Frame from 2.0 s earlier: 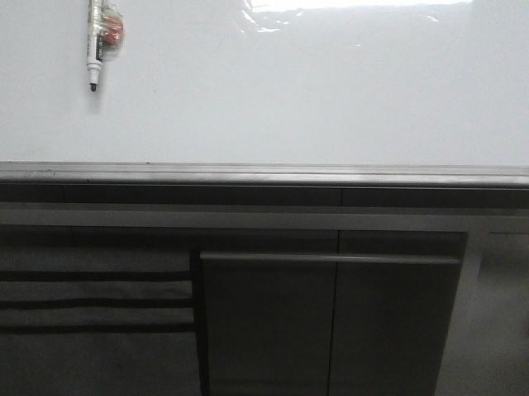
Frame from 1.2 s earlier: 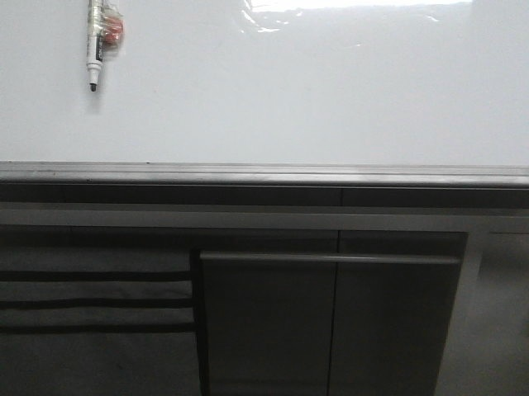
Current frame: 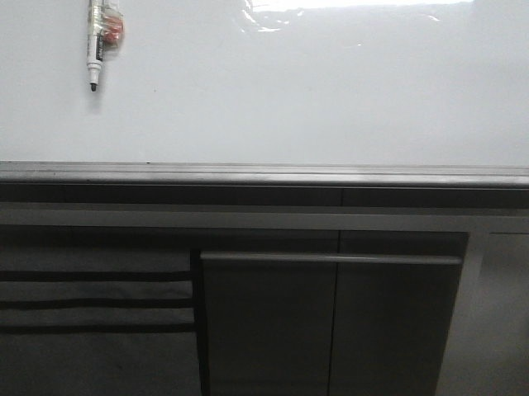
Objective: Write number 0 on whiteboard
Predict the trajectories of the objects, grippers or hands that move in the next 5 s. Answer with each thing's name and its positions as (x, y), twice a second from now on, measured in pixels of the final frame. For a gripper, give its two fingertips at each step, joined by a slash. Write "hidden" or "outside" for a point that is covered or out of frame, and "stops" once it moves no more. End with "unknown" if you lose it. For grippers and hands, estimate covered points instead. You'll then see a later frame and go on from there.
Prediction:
whiteboard marker with taped red magnet: (99, 40) (99, 40) (99, 40) (99, 40) (99, 40) (100, 42) (81, 23) (217, 78) (218, 79) (221, 76) (222, 71)
robot's left gripper: outside outside outside (24, 12)/(66, 9) (87, 59)/(123, 58) (102, 60)/(110, 60) (60, 55)/(65, 60) (147, 126)/(146, 137) (151, 128)/(148, 140) (160, 121)/(158, 133) (157, 116)/(155, 128)
robot's right gripper: outside outside outside outside outside outside outside (383, 22)/(373, 8) (283, 30)/(281, 12) (268, 45)/(267, 27) (260, 33)/(257, 18)

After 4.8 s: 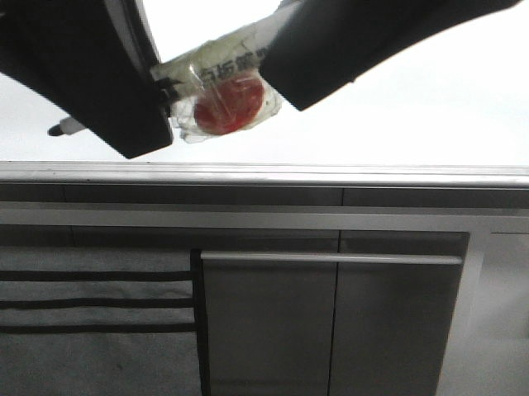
whiteboard marker with taped red magnet: (222, 71) (222, 70) (227, 65) (323, 29) (441, 34) (428, 43) (371, 77) (346, 53) (333, 36) (327, 64) (299, 3)
robot's left gripper: (157, 116)/(155, 128) (156, 115)/(154, 127) (161, 110)/(159, 125) outside outside outside outside outside outside (56, 15)/(52, 42) (210, 9)/(227, 32)
robot's right gripper: (263, 39)/(259, 21) (256, 28)/(254, 15) (255, 25)/(254, 16) outside (517, 10)/(527, 17) (446, 7)/(456, 16) (368, 39)/(377, 45) (384, 3)/(392, 9) outside/(382, 5) (368, 1)/outside outside

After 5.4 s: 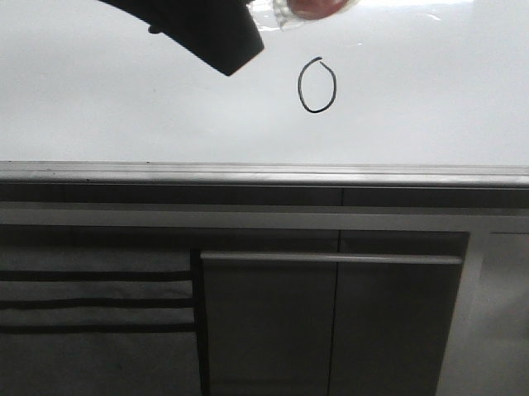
whiteboard marker with taped red magnet: (303, 3) (301, 2) (289, 0) (216, 21) (143, 43) (113, 53) stops
robot's left gripper: (229, 13)/(243, 39) (232, 28)/(235, 34) (217, 25)/(220, 30) (116, 32)/(124, 32) (106, 76)/(114, 76) (100, 87)/(124, 87) (43, 37)/(66, 42) outside outside outside outside

